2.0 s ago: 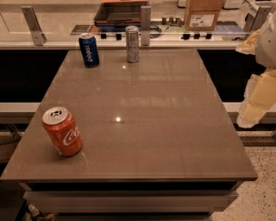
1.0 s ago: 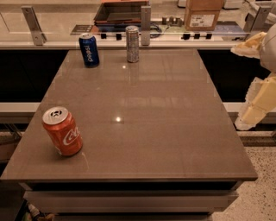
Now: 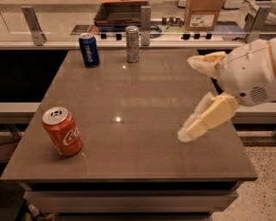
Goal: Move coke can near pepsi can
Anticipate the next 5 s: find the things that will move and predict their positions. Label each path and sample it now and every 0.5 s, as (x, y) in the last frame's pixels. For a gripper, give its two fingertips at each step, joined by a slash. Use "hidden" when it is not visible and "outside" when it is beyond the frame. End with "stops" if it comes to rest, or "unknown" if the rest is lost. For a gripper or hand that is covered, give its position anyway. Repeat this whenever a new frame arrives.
robot gripper: (181, 138)/(188, 60) (159, 141)/(173, 67) (151, 141)/(165, 69) (142, 142)/(155, 72) (129, 145)/(140, 79) (114, 149)/(129, 83) (99, 153)/(119, 87) (86, 158)/(108, 92) (73, 164)/(97, 97) (61, 170)/(87, 101) (51, 171)/(78, 101)

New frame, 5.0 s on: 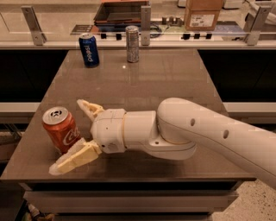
red coke can: (63, 132) (61, 133) (57, 136) (55, 137) (53, 137) (62, 119) (72, 98) (80, 79) (88, 68) (94, 60) (99, 55)
robot gripper: (51, 171)/(78, 101) (45, 158)/(66, 109) (44, 147)/(60, 115) (42, 149)/(58, 117) (41, 148)/(56, 117) (49, 128)/(65, 100) (57, 104)/(76, 81) (66, 82)/(85, 64) (73, 70)/(91, 53) (80, 61)/(97, 47) (87, 55)/(102, 43)

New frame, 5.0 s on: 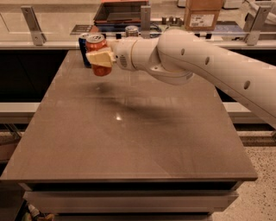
robot gripper: (87, 55)/(102, 43) (84, 54)/(100, 41) (84, 53)/(99, 41) (86, 54)/(100, 42) (89, 55)/(103, 44) (92, 55)/(106, 44) (91, 55)/(105, 44) (91, 54)/(104, 44) (89, 55)/(103, 44) (87, 56)/(101, 45) (86, 56)/(100, 45)

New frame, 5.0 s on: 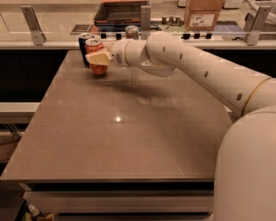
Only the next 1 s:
robot gripper: (86, 56)/(100, 45) (85, 57)/(101, 44) (79, 65)/(103, 41)

